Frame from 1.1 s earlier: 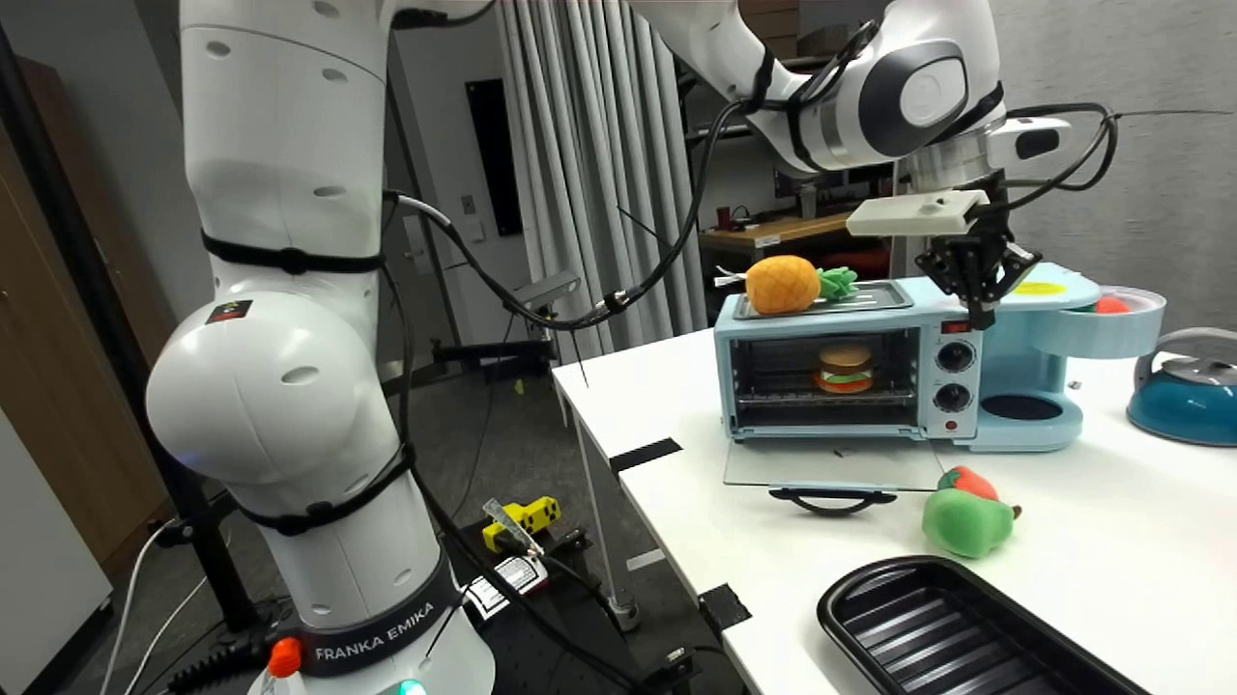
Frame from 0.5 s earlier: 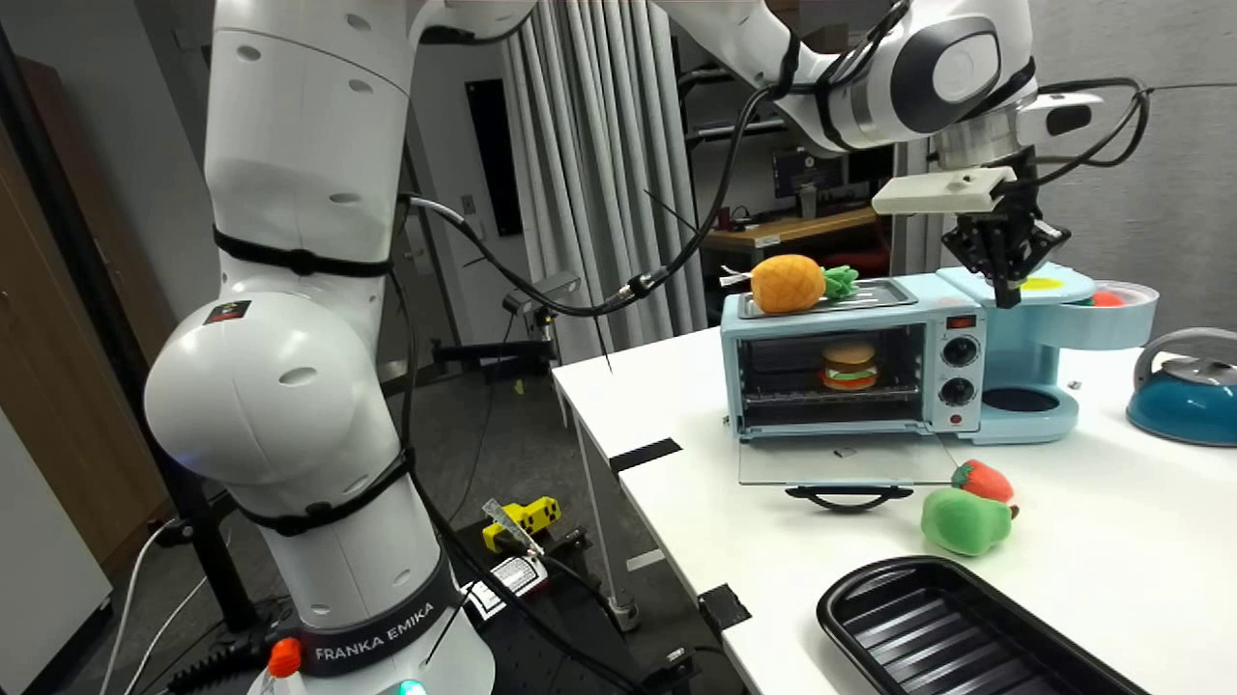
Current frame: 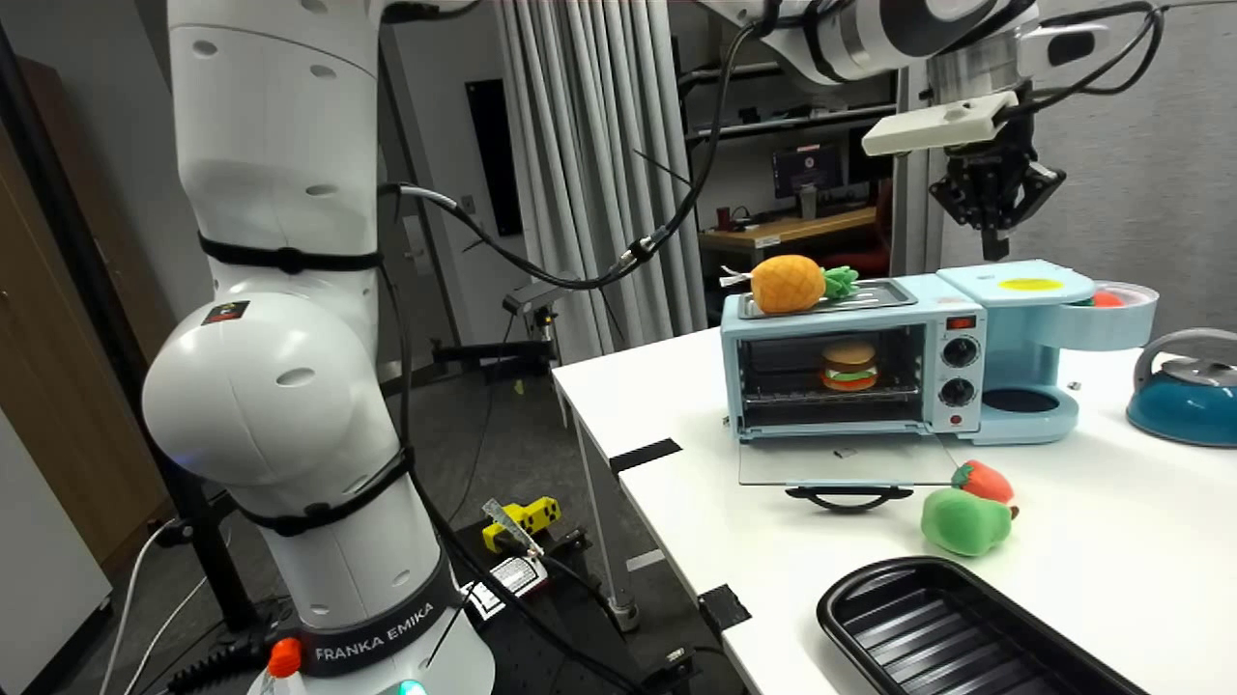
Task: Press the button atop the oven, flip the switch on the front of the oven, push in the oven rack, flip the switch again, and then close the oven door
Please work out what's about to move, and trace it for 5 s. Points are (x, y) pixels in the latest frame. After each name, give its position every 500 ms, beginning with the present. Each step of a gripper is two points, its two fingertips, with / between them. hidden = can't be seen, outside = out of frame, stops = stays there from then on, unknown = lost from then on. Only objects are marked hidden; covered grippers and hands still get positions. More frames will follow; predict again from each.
gripper: (998, 258)/(998, 258) (962, 208)/(962, 208) (919, 206)/(884, 203) (903, 206)/(827, 202) (891, 213)/(812, 209) (871, 281)/(794, 267) (857, 361)/(781, 338) (864, 423)/(795, 400) (854, 473)/(825, 463) (834, 509)/(834, 509) (844, 518)/(843, 518)

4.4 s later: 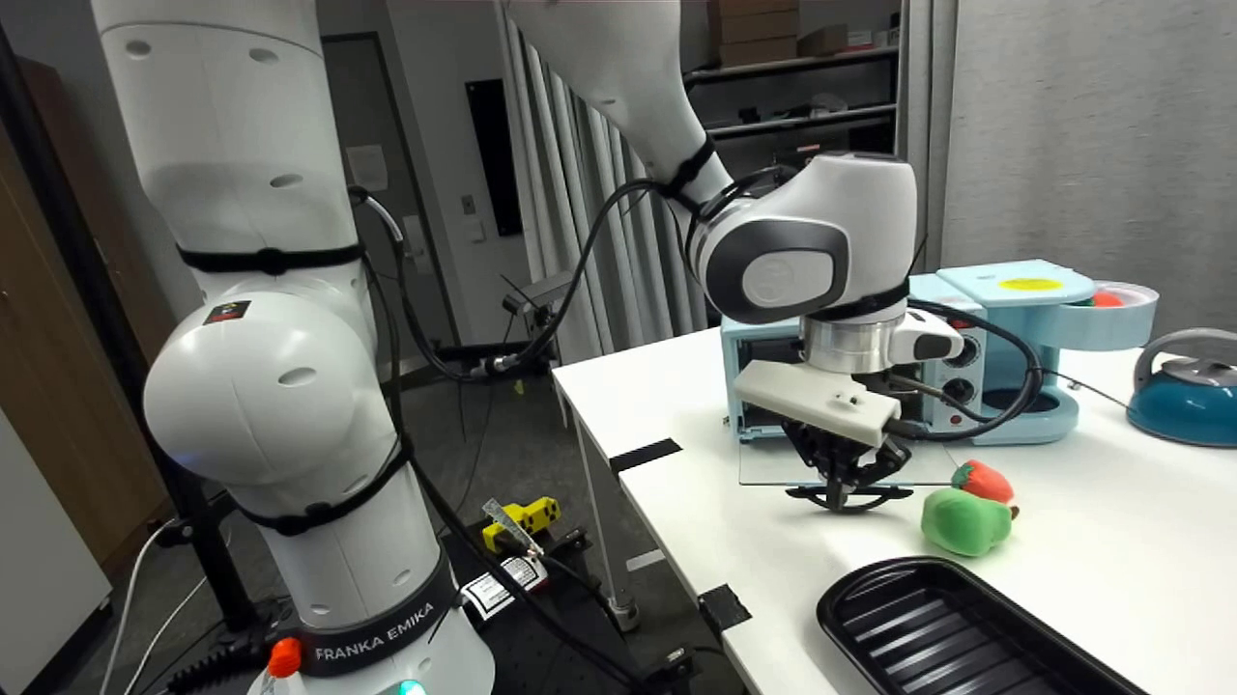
glass oven door with black handle: (847, 465) (845, 447) (844, 429) (842, 407) (839, 365) stops
gripper: (835, 501)/(835, 501) (842, 520)/(842, 519) (842, 502)/(841, 501) (844, 439)/(844, 439) (848, 361)/(848, 360) (846, 322)/(845, 322) (835, 257)/(834, 256) (838, 235)/(820, 231) (860, 227)/(805, 217) (872, 215)/(804, 204) (872, 214)/(804, 203)

